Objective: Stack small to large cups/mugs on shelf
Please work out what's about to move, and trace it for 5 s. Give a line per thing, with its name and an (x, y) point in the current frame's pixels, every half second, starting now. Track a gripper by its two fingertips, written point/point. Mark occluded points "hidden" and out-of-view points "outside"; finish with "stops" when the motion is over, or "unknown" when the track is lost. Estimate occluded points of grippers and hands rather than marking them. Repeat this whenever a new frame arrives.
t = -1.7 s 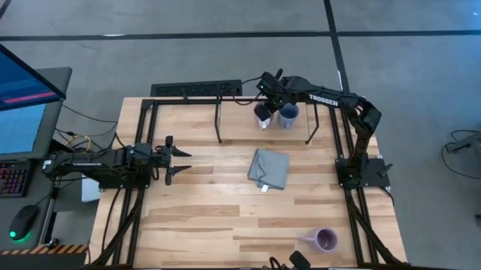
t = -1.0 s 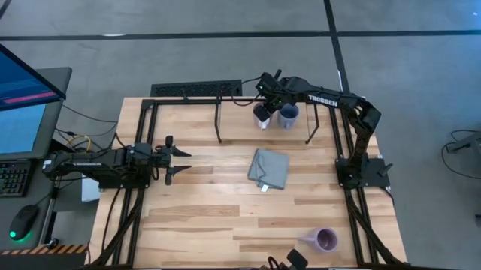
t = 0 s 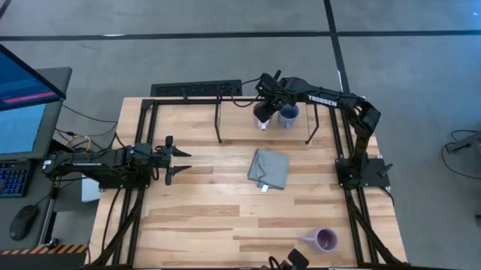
robot's right gripper: (267, 109)/(271, 106) (266, 109)/(271, 104) (266, 109)/(272, 104) (265, 100)/(270, 95) (263, 91)/(268, 85) (295, 91)/(301, 84) (311, 123)/(316, 116) (303, 155)/(306, 148) (304, 202)/(304, 194) (304, 229)/(302, 221) (300, 234)/(298, 226)

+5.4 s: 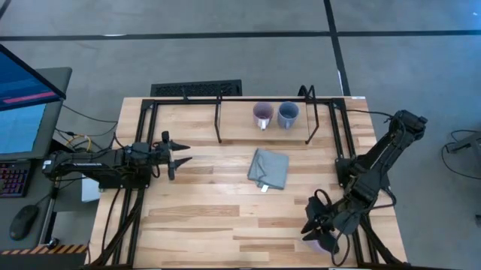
robot's right gripper: (303, 240)/(301, 232) (316, 250)/(316, 246) (327, 244)/(328, 242) (330, 242)/(331, 240) (329, 241)/(334, 233) (332, 240)/(337, 232) (331, 240)/(340, 233) (328, 251)/(334, 243) (329, 246)/(336, 239) (330, 243)/(338, 236) (330, 238)/(339, 231)

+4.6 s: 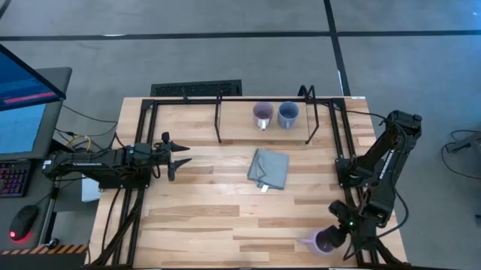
lavender mug: (321, 241) (321, 241) (322, 240) (322, 238) (320, 232) (315, 223) (299, 205) (280, 184) (256, 175) (243, 170) (239, 167)
robot's right gripper: (330, 240)/(339, 233) (330, 238)/(339, 231) (330, 238)/(339, 231) (328, 235)/(339, 230) (334, 230)/(335, 229) (329, 216)/(330, 215) (314, 191)/(314, 190) (293, 174)/(293, 173) (260, 162)/(260, 160) (246, 156)/(245, 155) (242, 155)/(241, 153)

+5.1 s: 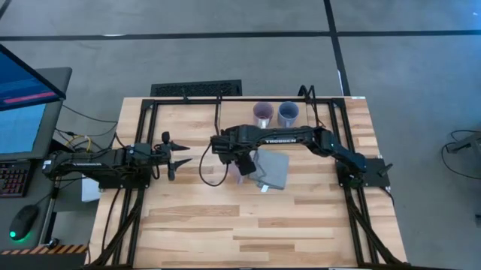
robot's right gripper: (240, 155)/(239, 153) (239, 154)/(237, 147) (241, 153)/(239, 147) (242, 152)/(241, 146) (242, 152)/(241, 145) (238, 148)/(240, 138) (242, 158)/(246, 150) (243, 155)/(250, 150) (247, 141)/(253, 136) (257, 143)/(262, 140) (246, 152)/(252, 149)

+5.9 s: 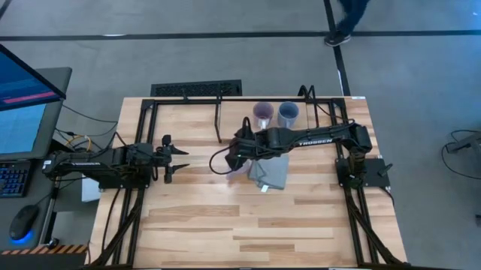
lavender mug: (239, 163) (239, 163) (239, 163) (239, 163) (236, 162) (231, 159) (229, 151) (233, 140) (236, 128) (238, 121) (237, 120)
robot's right gripper: (237, 153)/(247, 146) (236, 154)/(247, 149) (239, 157)/(250, 151) (236, 159)/(247, 153) (239, 155)/(244, 152) (238, 153)/(240, 152) (240, 137)/(242, 136) (244, 117)/(246, 116) (244, 104)/(246, 103) (242, 110)/(244, 109) (241, 108)/(242, 107)

